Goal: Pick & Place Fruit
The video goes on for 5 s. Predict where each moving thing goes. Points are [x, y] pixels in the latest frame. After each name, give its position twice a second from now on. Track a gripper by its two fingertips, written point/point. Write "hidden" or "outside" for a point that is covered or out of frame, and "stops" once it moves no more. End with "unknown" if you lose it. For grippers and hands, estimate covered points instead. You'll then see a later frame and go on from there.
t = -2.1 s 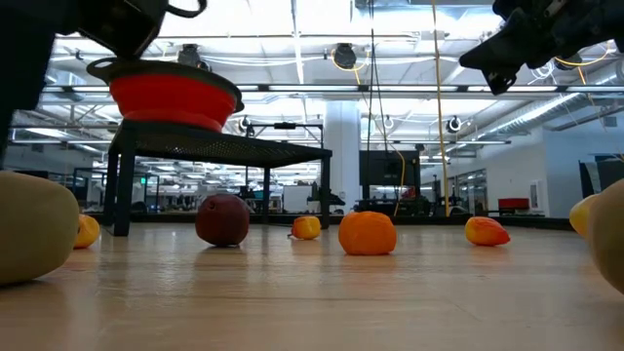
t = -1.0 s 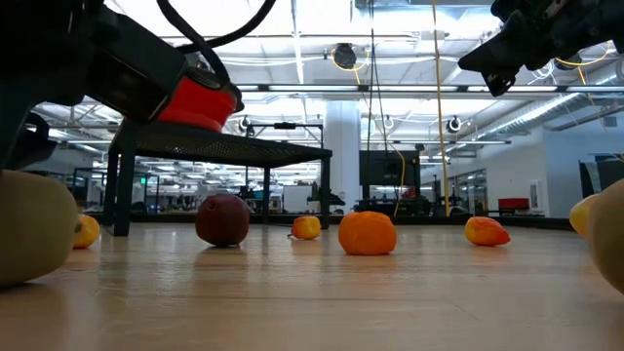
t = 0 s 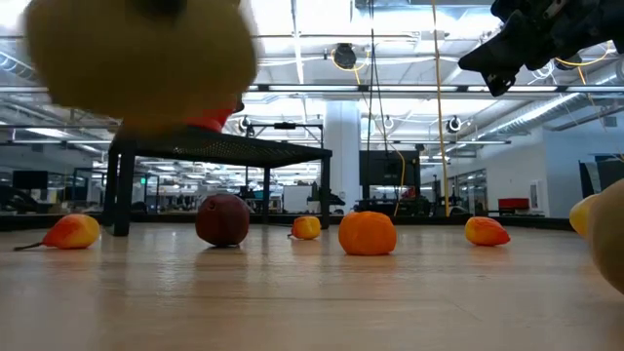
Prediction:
brown kiwi: [141, 53] hidden hidden hidden hidden hidden hidden hidden hidden [235, 40] [194, 58]
robot's left gripper: [170, 111]/[174, 3] outside outside outside outside outside outside outside [319, 26]/outside [244, 50]/[264, 33] [176, 71]/[197, 67]

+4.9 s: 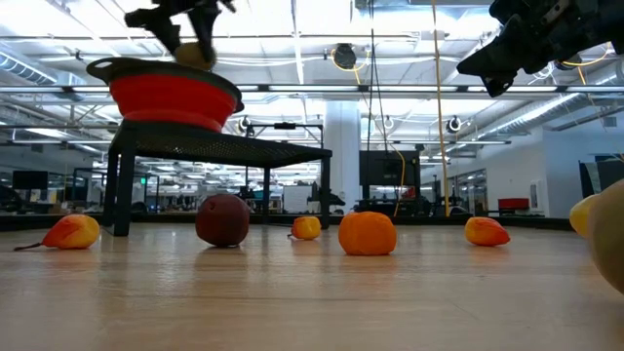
robot's left gripper: [188, 68]/[209, 63] [168, 77]/[189, 75] [146, 103]/[169, 106] [142, 111]/[165, 115] [145, 111]/[167, 115] [142, 110]/[171, 115] [166, 75]/[193, 72] [171, 57]/[196, 48] outside outside outside
robot's right gripper: [458, 70]/[458, 70] [458, 70]/[458, 70] [458, 70]/[458, 70] [458, 70]/[458, 70] [458, 70]/[458, 70] [458, 69]/[458, 69] [459, 68]/[459, 68] [467, 61]/[467, 61] [486, 48]/[486, 48] [538, 53]/[538, 53] [546, 49]/[546, 49]

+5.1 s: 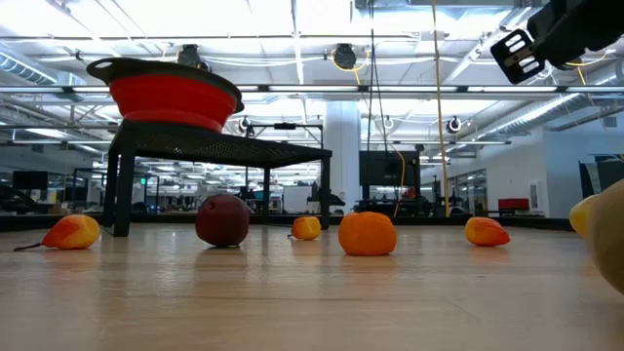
red and yellow mango: [605, 218] [605, 218] [605, 218] [605, 218] [605, 218] [605, 218] [605, 218] [604, 218] [552, 162] [429, 27] hidden
robot's right gripper: [539, 53]/[539, 53] [555, 93]/[555, 93] [580, 121]/[580, 121] outside/[618, 121] outside/[607, 142] outside/[611, 182] outside/[620, 219] outside outside/[603, 207] outside/[404, 36] outside

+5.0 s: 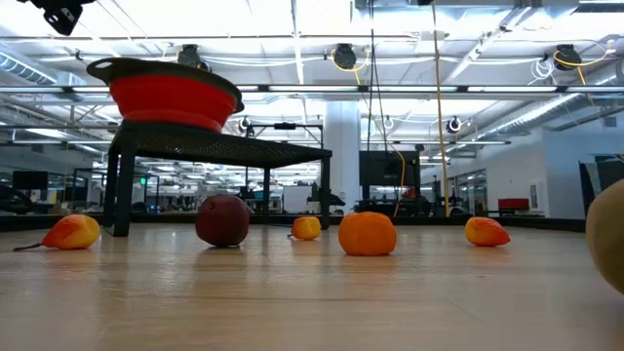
red and yellow mango: hidden hidden hidden hidden hidden hidden hidden [342, 0] [351, 41] [366, 74] [371, 86]
robot's left gripper: outside [86, 9]/[84, 6] [80, 10]/[77, 7] [78, 7]/[75, 4] [87, 15]/[84, 12] [80, 1]/outside outside outside outside outside outside
robot's right gripper: outside outside outside outside outside outside outside outside [338, 34]/[340, 55] [362, 85]/[359, 93] [363, 97]/[363, 98]

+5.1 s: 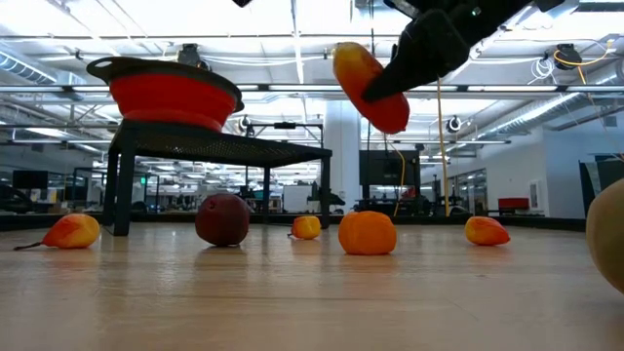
red and yellow mango: [371, 88] [372, 88] [372, 89] [365, 75] [359, 64] [356, 68] [341, 78] [317, 75] [288, 46] [259, 17] [271, 6]
robot's left gripper: outside [348, 7]/[350, 3] [345, 21]/[350, 14] [324, 57]/[354, 24] [332, 72]/[372, 31] [342, 64]/[363, 43] [321, 81]/[341, 65] [308, 67]/[326, 51] [265, 25]/[280, 10] [244, 9]/outside [243, 8]/outside
robot's right gripper: [365, 100]/[365, 99] [367, 103]/[367, 101] [367, 102]/[366, 100] [365, 100]/[365, 97] [352, 78]/[354, 76] [352, 75]/[355, 75] [365, 83]/[362, 90] [411, 125]/[403, 126] [433, 128]/[431, 129] [468, 86]/[468, 86] [497, 57]/[497, 58]

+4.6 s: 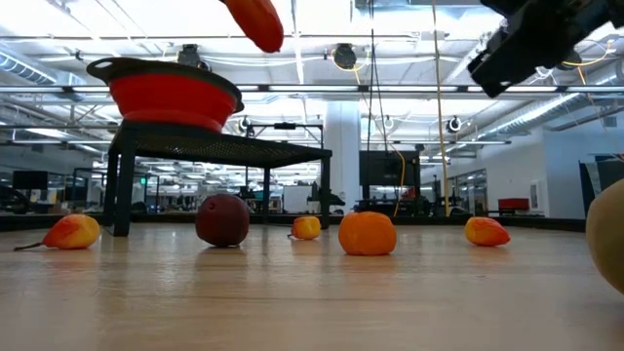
red and yellow mango: [253, 12] [275, 4] [288, 0] hidden hidden hidden hidden hidden [234, 0] [211, 23] [186, 48]
robot's left gripper: [244, 7]/outside [244, 8]/outside outside outside outside outside outside outside outside [208, 18]/[222, 12] [171, 46]/[187, 40]
robot's right gripper: [475, 79]/[475, 79] [502, 63]/[502, 63] [516, 74]/[516, 74] stops

